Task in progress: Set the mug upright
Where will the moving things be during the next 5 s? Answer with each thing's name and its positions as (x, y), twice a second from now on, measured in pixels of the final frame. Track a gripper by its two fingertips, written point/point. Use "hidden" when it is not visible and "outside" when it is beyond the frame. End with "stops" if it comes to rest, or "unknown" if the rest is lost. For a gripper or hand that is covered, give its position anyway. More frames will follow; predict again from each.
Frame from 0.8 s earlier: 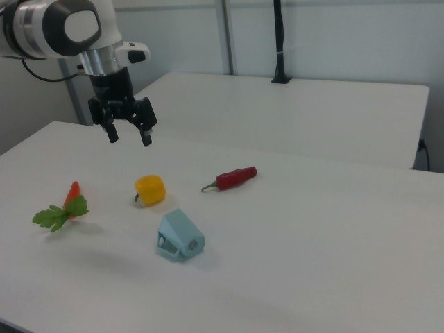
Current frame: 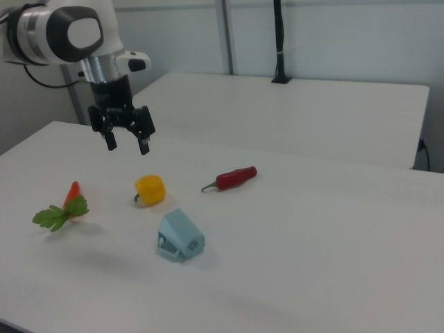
light blue mug: (180, 234) (180, 234) (180, 234) (180, 234) (180, 234) (180, 233) (179, 230) (172, 223) (162, 215) (155, 209) (155, 209)
gripper: (145, 154)/(116, 150) (153, 181)/(131, 183) (167, 209)/(154, 215) (176, 220)/(168, 225) (180, 225)/(174, 230) (181, 228)/(179, 231) (186, 225)/(185, 227) (176, 207)/(175, 208) (163, 198)/(160, 198) (180, 198)/(161, 199) (173, 161)/(144, 160)

